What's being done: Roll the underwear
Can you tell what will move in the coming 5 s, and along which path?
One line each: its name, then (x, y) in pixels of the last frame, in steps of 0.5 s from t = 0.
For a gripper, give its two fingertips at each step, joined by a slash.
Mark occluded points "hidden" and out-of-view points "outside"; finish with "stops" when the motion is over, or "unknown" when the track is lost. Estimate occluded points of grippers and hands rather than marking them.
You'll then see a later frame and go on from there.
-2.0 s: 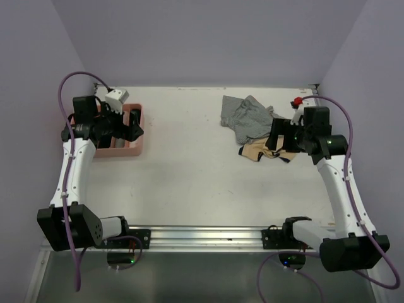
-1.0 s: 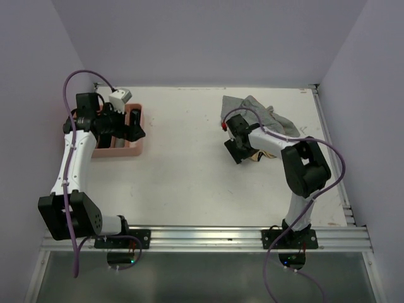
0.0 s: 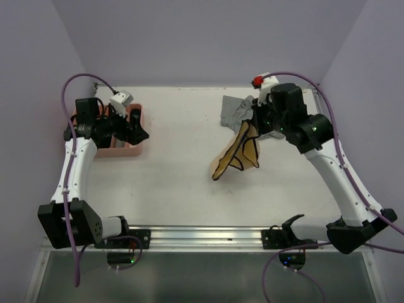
beige underwear with dark trim: (238, 151) (220, 158) (220, 158) (223, 157) (224, 156) (225, 155) (226, 155) (228, 157) (229, 169) (214, 179) (207, 167)
robot's left gripper: (133, 126)/(148, 135) (147, 154)/(156, 167) (183, 177)/(184, 189) (208, 168)/(207, 176) (214, 176)/(212, 182) (217, 172)/(215, 178) (221, 173)/(220, 176) (214, 179)/(214, 179) (198, 182)/(198, 182) (184, 163)/(184, 163) (173, 135)/(178, 139)
robot's right gripper: (252, 121)/(252, 121) (233, 136)/(233, 136) (237, 138)/(237, 138) (242, 136)/(242, 136) (244, 134)/(244, 134) (244, 134)/(244, 134) (245, 135)/(245, 135) (248, 137)/(248, 137) (258, 155)/(258, 155) (248, 159)/(248, 159) (248, 134)/(252, 135)

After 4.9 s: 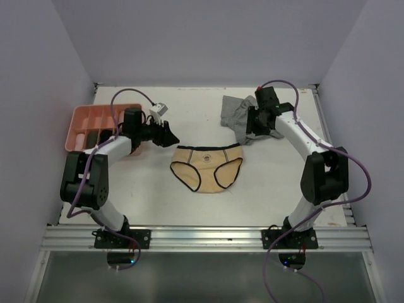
beige underwear with dark trim: (207, 167) (209, 169) (210, 171) (211, 172) (211, 172) (211, 172) (211, 172) (211, 172) (213, 174) stops
robot's left gripper: (174, 137)/(179, 141) (170, 146)/(175, 149) (174, 159)/(178, 162) (166, 149)/(178, 161) (163, 153)/(176, 166) (165, 152)/(178, 164) (164, 147)/(178, 160) (166, 152)/(179, 164) (165, 152)/(179, 164) (167, 153)/(180, 166) (176, 141)/(184, 152)
robot's right gripper: (247, 133)/(255, 134) (233, 151)/(235, 151) (237, 173)/(240, 173) (234, 166)/(240, 165) (221, 180)/(226, 179) (214, 190)/(220, 188) (212, 192)/(217, 191) (214, 195)/(215, 195) (217, 197)/(217, 197) (216, 204)/(219, 204) (229, 172)/(234, 172)

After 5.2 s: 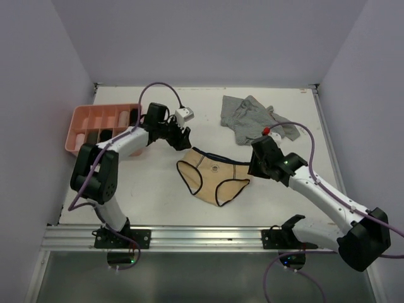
beige underwear with dark trim: (213, 176) (213, 176) (214, 176) (215, 175) (215, 173) (215, 172) (214, 172) (208, 174) (204, 176) (202, 174) (200, 171)
robot's left gripper: (184, 139)/(191, 146) (184, 147)/(190, 153) (187, 145)/(192, 150) (191, 148)/(191, 148) (185, 144)/(185, 144) (182, 138)/(186, 142) (183, 157)/(185, 158) (192, 138)/(195, 141) (191, 130)/(197, 137) (191, 139)/(196, 145) (184, 129)/(189, 135)
robot's right gripper: (249, 170)/(256, 171) (255, 170)/(261, 171) (252, 170)/(258, 171) (253, 168)/(255, 168) (253, 167)/(253, 167) (250, 156)/(252, 156) (245, 175)/(245, 175) (225, 195)/(226, 195) (209, 176)/(211, 176) (206, 182)/(207, 182) (201, 175)/(201, 176)

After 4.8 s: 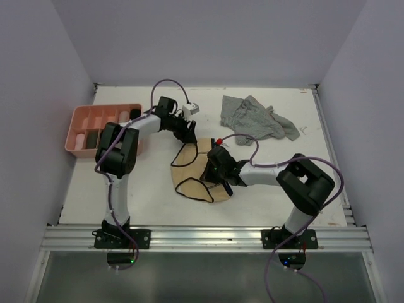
beige underwear with dark trim: (200, 172) (200, 169) (206, 171) (213, 174) (216, 175) (216, 174) (216, 174) (215, 174) stops
robot's left gripper: (191, 136)/(197, 142) (178, 143)/(183, 148) (178, 159)/(183, 162) (182, 154)/(187, 157) (197, 165)/(200, 168) (200, 173)/(202, 174) (196, 171)/(198, 173) (191, 172)/(193, 173) (197, 137)/(201, 143) (212, 133)/(216, 140) (216, 137)/(219, 142)
robot's right gripper: (201, 177)/(202, 178) (200, 161)/(201, 162) (208, 161)/(209, 161) (227, 168)/(228, 168) (218, 165)/(219, 166) (217, 174)/(217, 174) (217, 167)/(217, 168) (227, 172)/(227, 172) (227, 136)/(231, 137) (231, 163)/(235, 165) (228, 178)/(231, 180)

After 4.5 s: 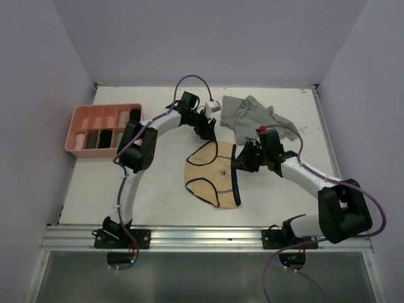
beige underwear with dark trim: (215, 174) (212, 172) (210, 170) (210, 166) (210, 172) (208, 171) (207, 176) stops
robot's left gripper: (212, 133)/(216, 140) (216, 138)/(218, 142) (218, 142)/(218, 142) (216, 131)/(216, 131) (207, 155)/(207, 155) (211, 158)/(211, 158) (211, 174)/(211, 174) (212, 188)/(213, 191) (210, 177)/(210, 185) (199, 148)/(205, 160) (198, 143)/(205, 154)
robot's right gripper: (231, 165)/(235, 166) (228, 178)/(231, 180) (225, 175)/(227, 177) (225, 168)/(229, 170) (234, 185)/(236, 187) (229, 192)/(231, 193) (230, 191)/(231, 192) (232, 191)/(233, 193) (231, 176)/(235, 178) (229, 177)/(235, 180) (228, 179)/(233, 182)

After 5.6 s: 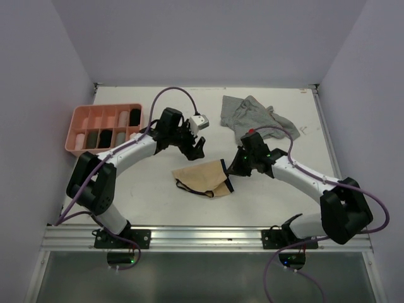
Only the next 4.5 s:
robot's left gripper: (196, 144)/(204, 156) (192, 148)/(201, 161) (188, 169)/(190, 174) (184, 177)/(186, 179) (189, 164)/(192, 170) (195, 160)/(200, 169) (190, 147)/(196, 156) (171, 121)/(179, 126) (177, 143)/(180, 144) (189, 164)/(190, 164)
robot's right gripper: (228, 172)/(228, 172) (232, 190)/(233, 191) (225, 169)/(229, 170) (217, 174)/(219, 175) (220, 167)/(225, 168) (210, 188)/(218, 194) (203, 184)/(213, 192) (191, 182)/(204, 188) (190, 187)/(203, 194) (208, 172)/(214, 175)

